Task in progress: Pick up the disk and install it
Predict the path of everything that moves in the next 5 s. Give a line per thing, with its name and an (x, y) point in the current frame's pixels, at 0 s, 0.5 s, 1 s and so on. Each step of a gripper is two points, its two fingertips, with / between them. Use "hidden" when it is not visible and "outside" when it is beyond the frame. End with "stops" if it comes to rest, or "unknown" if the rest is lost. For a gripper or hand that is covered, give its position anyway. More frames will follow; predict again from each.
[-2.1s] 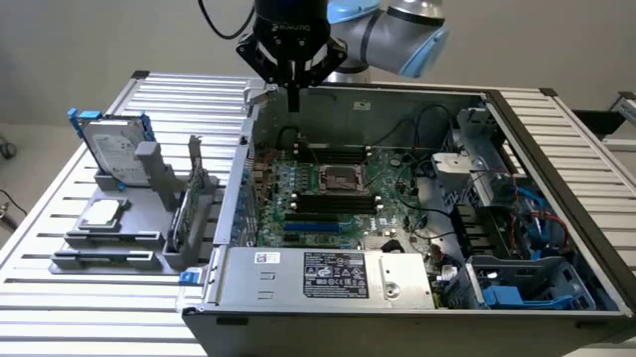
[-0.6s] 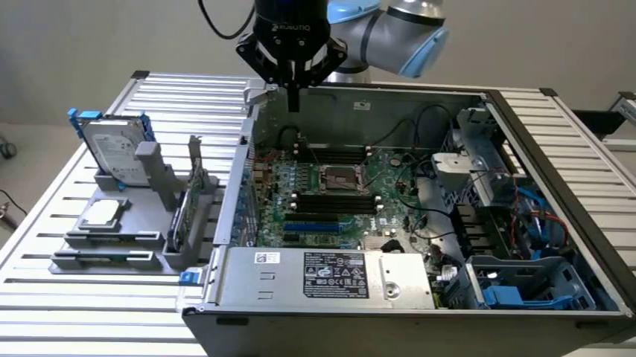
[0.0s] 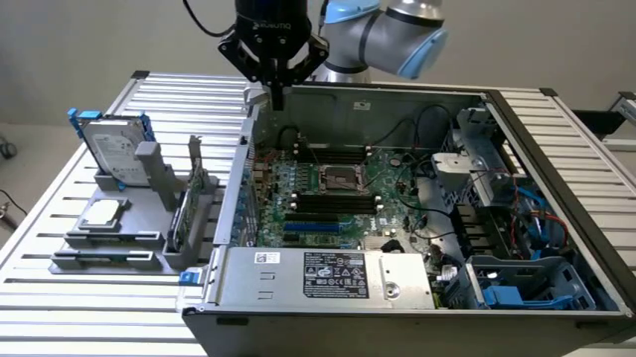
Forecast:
gripper: (281, 111)/(280, 111) (264, 108)/(264, 108) (248, 105)/(248, 105) (232, 102)/(232, 102) (217, 99)/(217, 99) (202, 96)/(202, 96) (188, 93)/(187, 93) (173, 92)/(172, 92) (158, 90)/(158, 90) (144, 89)/(143, 89) (129, 89)/(129, 89)

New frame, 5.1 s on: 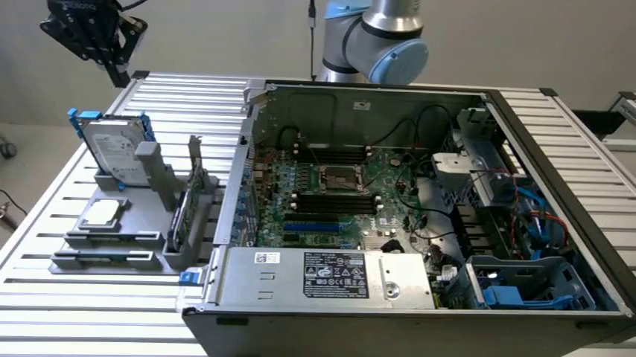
gripper: (126, 88)/(126, 88) (112, 88)/(111, 88) (98, 88)/(97, 88) (95, 88)/(95, 88) (95, 88)/(95, 88) (95, 88)/(95, 88) (94, 89)/(94, 89) stops

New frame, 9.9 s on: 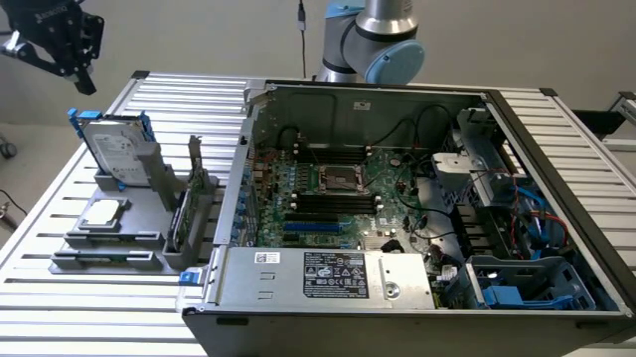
gripper: (91, 96)/(91, 96) (91, 96)/(91, 97) (92, 96)/(91, 97) (92, 97)/(91, 97) (92, 97)/(91, 97) (90, 97)/(90, 97) (84, 98)/(84, 98) (83, 99)/(82, 99) (85, 103)/(85, 103) (86, 106)/(86, 106) (87, 107)/(86, 108)

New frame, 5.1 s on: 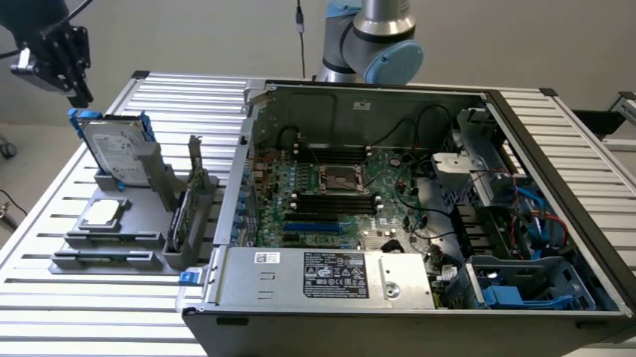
gripper: (88, 106)/(85, 110) (92, 102)/(82, 114) (93, 100)/(80, 118) (95, 104)/(82, 121) (97, 107)/(84, 124) (98, 109)/(85, 127) (100, 113)/(87, 130) (102, 117)/(89, 134) (103, 120)/(91, 138) (105, 123)/(93, 141) (106, 126)/(94, 143)

